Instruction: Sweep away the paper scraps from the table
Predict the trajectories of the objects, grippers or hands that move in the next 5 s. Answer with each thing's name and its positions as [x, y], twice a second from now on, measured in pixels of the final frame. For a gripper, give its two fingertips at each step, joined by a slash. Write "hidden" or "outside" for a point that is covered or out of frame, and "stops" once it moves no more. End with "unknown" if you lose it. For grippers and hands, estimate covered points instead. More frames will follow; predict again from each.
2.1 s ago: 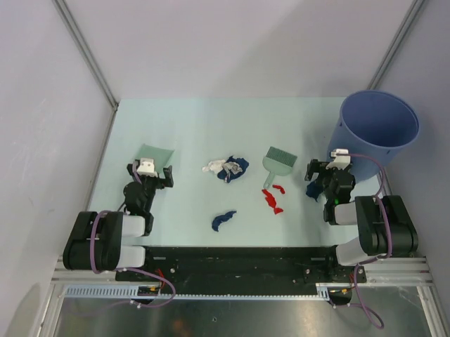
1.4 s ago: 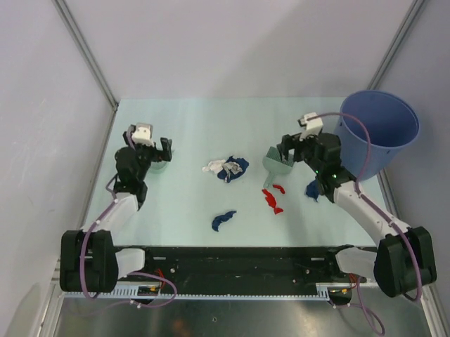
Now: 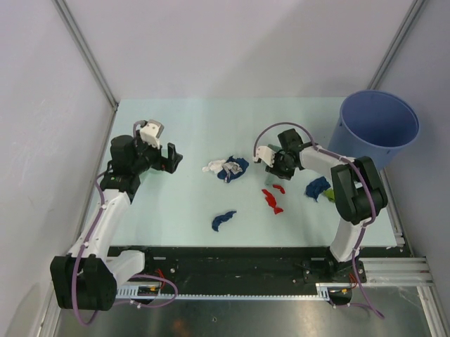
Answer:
green hand brush: [278, 164] [278, 162] [278, 162] [277, 161] [275, 160] [269, 160] [250, 167] [212, 184] [186, 196] stops
green dustpan: [153, 160] [153, 160] [153, 160] [153, 160] [153, 160] [153, 160] [153, 160] [153, 160] [153, 160] [153, 160] [145, 135]
robot's left gripper: [161, 147]/[182, 156] [162, 148]/[182, 157] [162, 149]/[182, 158] [163, 149]/[183, 158] [163, 149]/[183, 159] [163, 150]/[183, 160] [155, 152]/[177, 160] [125, 151]/[150, 155] [141, 161]/[160, 171] [163, 165]/[166, 168] [162, 139]/[162, 139]
robot's right gripper: [280, 177]/[281, 173] [275, 169]/[277, 159] [276, 172]/[278, 162] [278, 169]/[278, 169] [276, 170]/[276, 170] [272, 172]/[272, 172] [257, 161]/[257, 161] [195, 191]/[195, 191] [198, 214]/[194, 194] [202, 203]/[201, 179] [198, 185]/[209, 162]

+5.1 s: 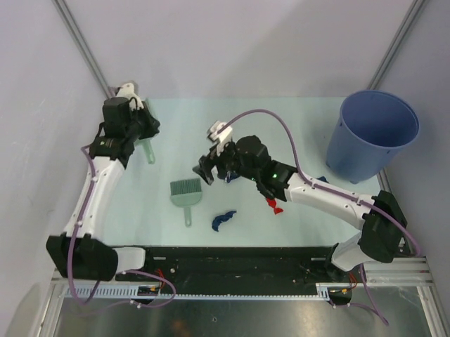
green hand brush: [186, 196] [186, 196] [186, 196] [186, 196] [186, 196] [186, 196] [186, 196] [186, 196] [186, 195] [180, 192] [172, 190]
green dustpan: [143, 126] [154, 149] [154, 148] [187, 136] [247, 121] [254, 137] stops
robot's left gripper: [159, 123]/[159, 123] [166, 135]/[166, 135] [164, 136]/[164, 136] [158, 137]/[180, 126] [180, 141]/[199, 153] [190, 188]/[189, 210] [197, 193]/[193, 207] [203, 194]/[198, 202] [203, 191]/[198, 195] [201, 191]/[201, 191] [180, 185]/[180, 185]
robot's right gripper: [194, 169]/[209, 151] [169, 164]/[185, 154] [165, 169]/[167, 168] [198, 158]/[199, 157] [254, 138]/[255, 138] [260, 151]/[263, 153] [257, 148]/[272, 155] [247, 139]/[266, 137] [246, 145]/[266, 141] [251, 151]/[271, 146] [254, 158]/[273, 153]

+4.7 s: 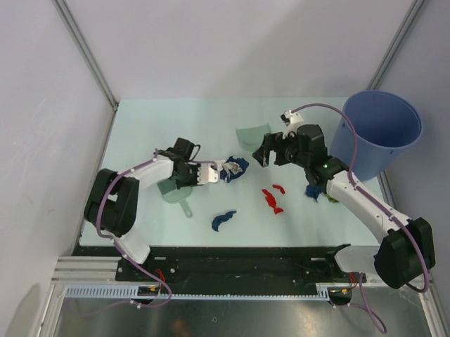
green hand brush: [176, 191] [170, 190] [170, 190] [171, 191] [172, 191] [181, 188] [189, 179] [194, 166] [200, 153] [221, 174] [233, 197]
robot's left gripper: [189, 185]/[189, 185] [175, 183]/[178, 188] [182, 207]/[177, 222] [187, 198]/[180, 212] [184, 200]/[183, 202] [197, 194]/[197, 194] [211, 174]/[211, 174] [209, 139]/[209, 139] [207, 133]/[207, 134] [199, 138]/[213, 155] [210, 176]/[211, 199]
robot's right gripper: [253, 155]/[273, 150] [254, 159]/[274, 154] [256, 161]/[275, 155] [254, 164]/[273, 156] [253, 166]/[272, 158] [264, 158]/[283, 151] [257, 161]/[275, 154] [217, 175]/[234, 162] [199, 159]/[207, 155] [225, 165]/[226, 164] [239, 207]/[239, 206]

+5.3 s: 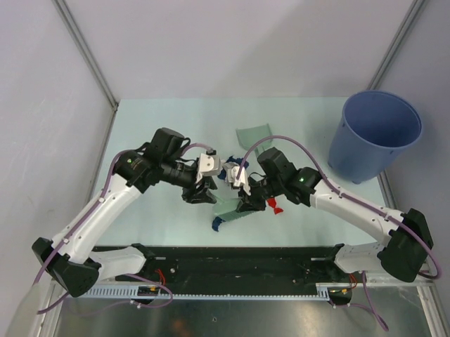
green hand brush: [231, 207] [214, 186] [196, 168] [186, 161] [186, 163] [188, 170] [191, 180] [197, 189] [211, 209] [208, 199] [187, 169]
green dustpan: [255, 139] [255, 139] [255, 139] [255, 139] [259, 134] [257, 146] [241, 206] [249, 243] [246, 230] [238, 225] [233, 219]
thin dark blue paper scrap: [223, 220] [223, 220] [223, 220] [223, 220] [223, 220] [223, 220] [223, 220] [223, 220] [227, 229] [227, 235] [223, 225]
robot's left gripper: [217, 190]/[217, 201] [216, 193]/[216, 194] [178, 154]/[179, 155] [174, 157]/[175, 158] [175, 157]/[176, 158] [177, 166]/[177, 167] [181, 175]/[182, 175] [186, 179]/[187, 180] [203, 195]/[204, 196] [205, 190]/[205, 191] [177, 160]/[178, 160]
robot's right gripper: [237, 209]/[236, 208] [238, 205]/[242, 186] [252, 142]/[274, 139] [250, 148]/[268, 145] [261, 155]/[266, 154] [270, 140]/[276, 139] [261, 237]/[266, 233] [269, 257]/[273, 253] [264, 248]/[268, 244] [262, 241]/[266, 237] [250, 239]/[254, 236]

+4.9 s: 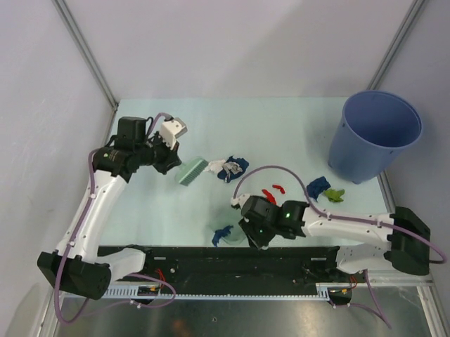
green hand brush: [188, 171] [178, 160] [178, 158] [182, 150] [184, 150] [195, 158] [200, 161] [182, 160] [173, 163] [176, 158] [181, 166]
green dustpan: [231, 227] [266, 148] [396, 84] [414, 94] [407, 91] [337, 66] [275, 124] [238, 171] [213, 193] [206, 194] [202, 194]
thin dark blue paper scrap: [221, 234] [249, 150] [365, 92] hidden hidden hidden hidden hidden hidden hidden hidden
white paper scrap: [214, 166] [214, 166] [214, 166] [214, 166] [214, 166] [214, 166] [211, 163] [200, 157] [192, 160] [190, 162] [192, 173]
crumpled blue and grey paper scrap: [233, 168] [233, 168] [233, 168] [233, 168] [233, 168] [233, 168] [229, 167] [221, 163] stops
robot's left gripper: [180, 161]/[180, 162] [170, 152]/[171, 153] [170, 151]/[171, 151] [173, 142]/[174, 143] [174, 143]/[175, 144] [185, 149]/[186, 149] [201, 151]/[201, 152] [172, 149]/[173, 149] [164, 153]/[165, 153] [173, 143]/[173, 143] [179, 165]/[180, 166]
robot's right gripper: [251, 244]/[255, 240] [267, 172]/[272, 170] [378, 120]/[386, 121] [420, 126]/[427, 122] [418, 119]/[423, 113] [349, 97]/[355, 94] [285, 155]/[291, 152] [253, 192]/[257, 188] [234, 212]/[238, 208] [224, 214]/[228, 210] [223, 203]/[227, 200]

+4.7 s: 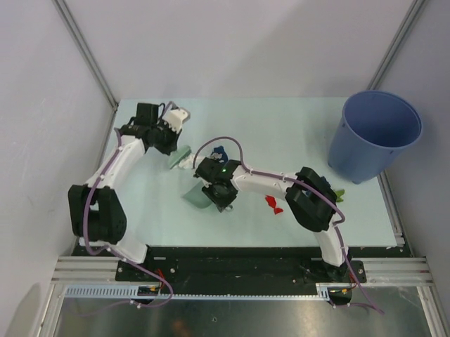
green hand brush: [178, 155] [185, 176] [188, 188] [186, 184] [194, 173] [206, 166] [208, 163] [208, 150] [180, 131] [182, 143] [184, 149]
green dustpan: [202, 195] [202, 193] [200, 192] [198, 187] [204, 178] [215, 173] [217, 171] [225, 160] [243, 148] [353, 115] [407, 101]
white paper scrap: [189, 163] [195, 182] [197, 195] [191, 184] [187, 175] [197, 166] [203, 162] [218, 141] [239, 129] [333, 101] [375, 95]
robot's left gripper: [176, 148]/[177, 149] [183, 173]/[183, 174] [180, 172]/[180, 172] [172, 165]/[173, 165] [175, 159]/[176, 160] [188, 158]/[189, 158] [193, 158]/[194, 158] [190, 146]/[191, 147] [162, 131]/[163, 132] [165, 139]/[165, 140] [168, 146]/[168, 147]
robot's right gripper: [222, 210]/[226, 206] [222, 203]/[226, 200] [219, 208]/[223, 204] [215, 203]/[219, 199] [222, 192]/[226, 188] [230, 188]/[235, 185] [231, 186]/[235, 183] [239, 178]/[243, 176] [258, 168]/[263, 165] [362, 124]/[369, 125] [417, 131]/[425, 128]

